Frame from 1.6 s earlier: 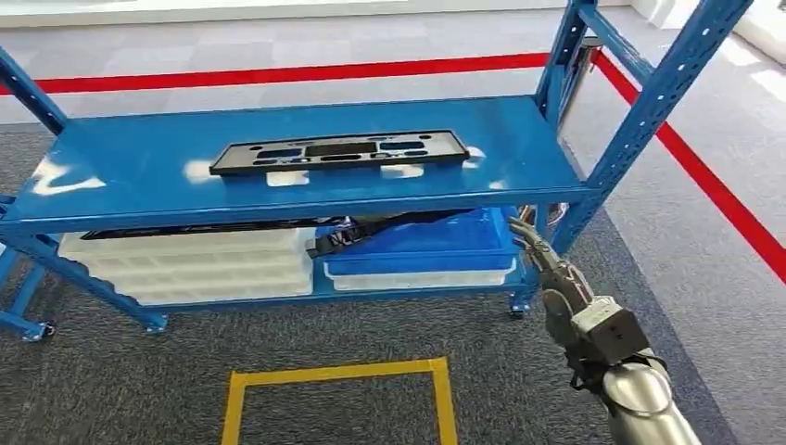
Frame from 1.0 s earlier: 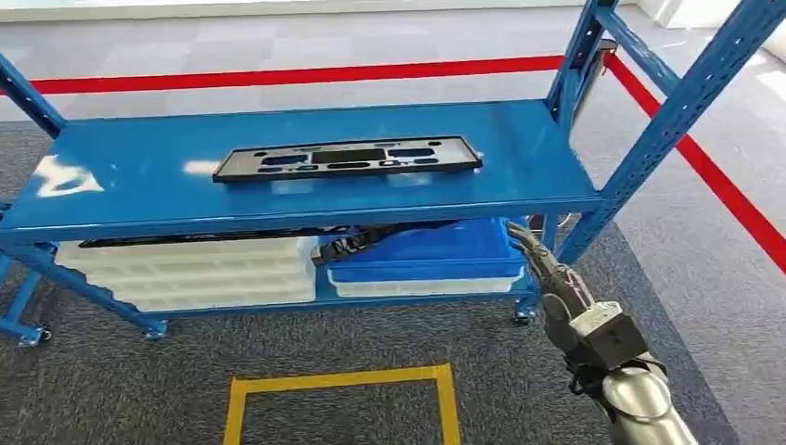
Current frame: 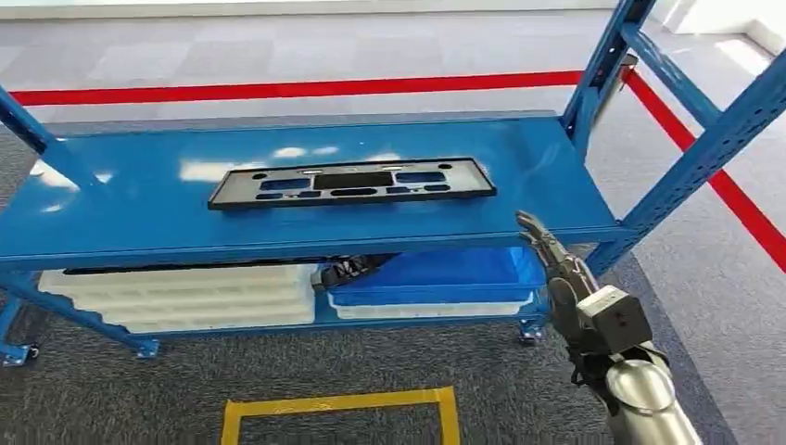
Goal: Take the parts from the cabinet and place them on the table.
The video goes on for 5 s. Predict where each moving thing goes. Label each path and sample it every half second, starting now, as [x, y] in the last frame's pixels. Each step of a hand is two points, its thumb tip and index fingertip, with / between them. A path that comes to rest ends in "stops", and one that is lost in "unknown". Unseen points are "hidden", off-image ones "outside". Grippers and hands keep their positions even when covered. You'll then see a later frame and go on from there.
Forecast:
right robot hand: [556, 282]/[518, 213] [558, 277]/[521, 207] [553, 282]/[516, 210] [517, 292]/[513, 210] [481, 302]/[510, 210] [463, 304]/[497, 210] [449, 304]/[481, 210] stops

